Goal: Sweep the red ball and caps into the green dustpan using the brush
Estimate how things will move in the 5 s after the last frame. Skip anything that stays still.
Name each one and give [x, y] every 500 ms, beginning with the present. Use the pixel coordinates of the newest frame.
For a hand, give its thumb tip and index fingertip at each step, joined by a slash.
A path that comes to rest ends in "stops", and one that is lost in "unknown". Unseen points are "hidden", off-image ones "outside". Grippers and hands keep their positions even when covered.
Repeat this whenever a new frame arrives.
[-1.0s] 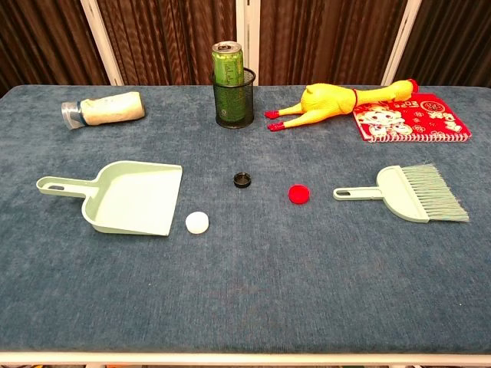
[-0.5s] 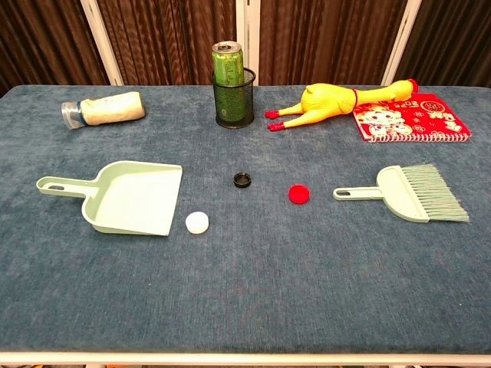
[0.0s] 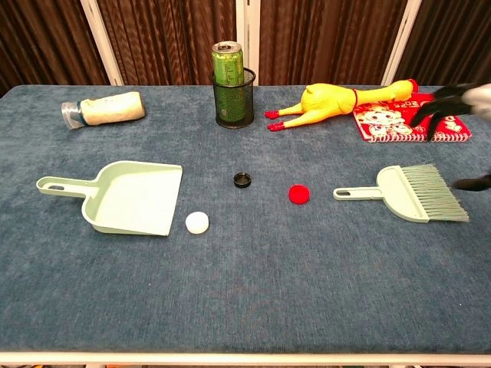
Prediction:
green dustpan: [123, 197] [123, 197] [123, 197] [123, 197] [123, 197] [123, 197] [123, 197] [125, 196] [131, 194] [144, 195] [158, 196]
green hand brush: [410, 194] [410, 194] [410, 194] [415, 186] [434, 155] [465, 106] [468, 108] [468, 117] [442, 139] [369, 158] [304, 172]
left robot hand: outside outside outside outside outside [48, 186]/[65, 150] [55, 201]/[62, 173] [70, 196]/[71, 177] [79, 195]/[78, 177] [93, 192]/[93, 174] [107, 190]/[107, 173]
right robot hand: [453, 185]/[428, 140] [385, 198]/[361, 167] [371, 202]/[353, 182] [372, 192]/[356, 175] [393, 155]/[377, 137] [423, 103]/[411, 84] [423, 103]/[411, 83] [427, 112]/[412, 92] [401, 128]/[386, 107] [335, 146]/[323, 125] [274, 159]/[262, 137]

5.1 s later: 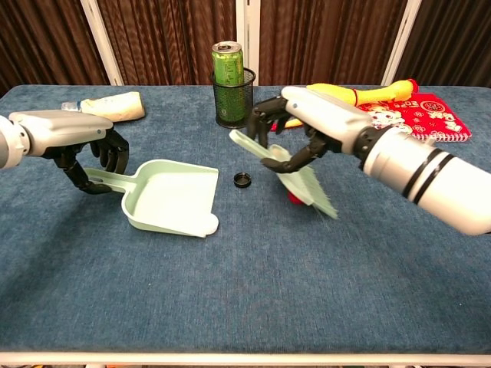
green dustpan: [160, 196] [176, 198] [199, 199] [219, 198] [215, 196] [213, 195] [214, 194] [215, 193] [213, 190] stops
green hand brush: [292, 174] [267, 177] [254, 180] [247, 178] [255, 165] [282, 173] [251, 177] [228, 165] [254, 146] [343, 157] [377, 175]
white bottle cap: [207, 223] [224, 224] [248, 226] [266, 226] [251, 223] [248, 221] [249, 221] [249, 220] [248, 212] [251, 208] [251, 209]
black bottle cap: [242, 180] [244, 180] [257, 179] [273, 179] hidden [264, 178] hidden hidden hidden [234, 178] [233, 178]
red bottle cap: [299, 194] [278, 202] [271, 204] [258, 207] [243, 206] [241, 205] [243, 205] [243, 205] [243, 197] [244, 192] [244, 192]
left robot hand: [110, 189]/[110, 173] [127, 192]/[126, 175] [149, 193]/[148, 177] [169, 193]/[167, 177] [167, 191]/[164, 174] [165, 189]/[163, 172] [166, 187]/[164, 170] [167, 186]/[165, 170] [164, 180]/[163, 166] [155, 164]/[161, 145] outside
right robot hand: [262, 162]/[251, 139] [237, 165]/[226, 143] [224, 167]/[214, 144] [218, 164]/[208, 140] [229, 149]/[219, 123] [255, 159]/[246, 134] [223, 162]/[214, 137] [202, 150]/[193, 124] [232, 129]/[223, 102] [314, 148]/[301, 125] outside

